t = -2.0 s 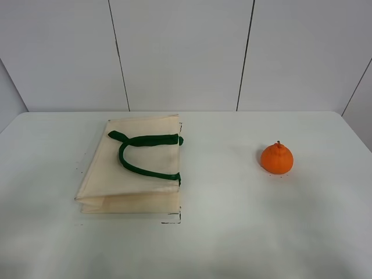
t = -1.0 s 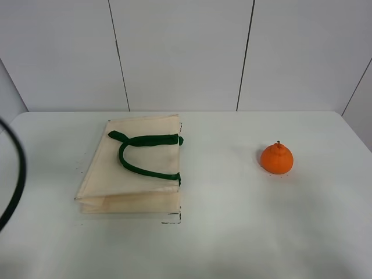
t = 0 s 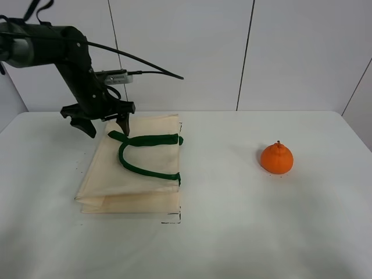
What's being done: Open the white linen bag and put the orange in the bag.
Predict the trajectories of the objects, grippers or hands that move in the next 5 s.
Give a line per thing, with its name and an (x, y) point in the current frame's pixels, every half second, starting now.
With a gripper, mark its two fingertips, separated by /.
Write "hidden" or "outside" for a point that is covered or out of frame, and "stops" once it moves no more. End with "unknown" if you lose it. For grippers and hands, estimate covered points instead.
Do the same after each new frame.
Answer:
white linen bag with green handles: (134, 166) (134, 166) (134, 166) (134, 163) (131, 154) (135, 154) (140, 156) stops
left gripper: (94, 138)/(127, 136) (107, 164)/(137, 162) (120, 167)/(128, 166) (116, 111)/(120, 111) (105, 61)/(110, 61) (109, 51)/(113, 51) (113, 52)/(117, 52) stops
right gripper: outside outside outside outside outside outside (323, 174)/(345, 176) (303, 169)/(327, 169) (271, 160)/(298, 157) (261, 163)/(295, 156) (272, 155)/(287, 148)

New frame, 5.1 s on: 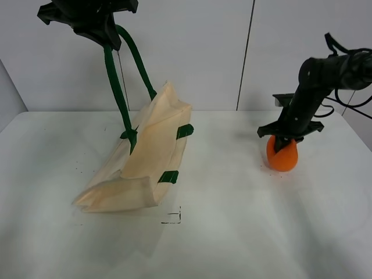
white linen bag with green handles: (140, 156) (140, 156) (140, 156) (140, 156) (135, 160) (132, 161) stops
orange: (282, 153) (239, 94) (186, 120) (160, 138) (144, 154) (133, 163) stops
right gripper: (276, 152)/(284, 145) (231, 96)/(244, 87) (179, 121)/(192, 113) (153, 138)/(166, 131) (132, 145)/(157, 142) (154, 144)/(184, 135) (201, 131)/(232, 125) (248, 122)/(278, 119) (280, 137)/(306, 131) (312, 152)/(335, 143) outside

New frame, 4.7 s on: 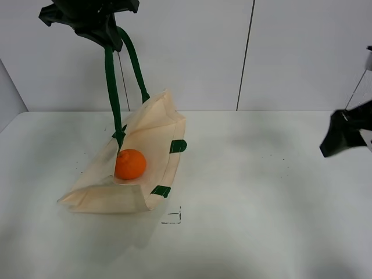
white linen bag with green handles: (132, 161) (132, 161) (132, 161) (132, 161) (132, 161) (132, 170) (132, 174) stops
left gripper: (115, 51)/(120, 51) (115, 51)/(120, 51) (115, 51)/(120, 51) (115, 51)/(120, 51) (115, 51)/(120, 51) (137, 92)/(141, 92) (137, 115)/(155, 116) (108, 125)/(135, 126) (72, 131)/(102, 131) (35, 141)/(70, 138) (6, 154)/(48, 151)

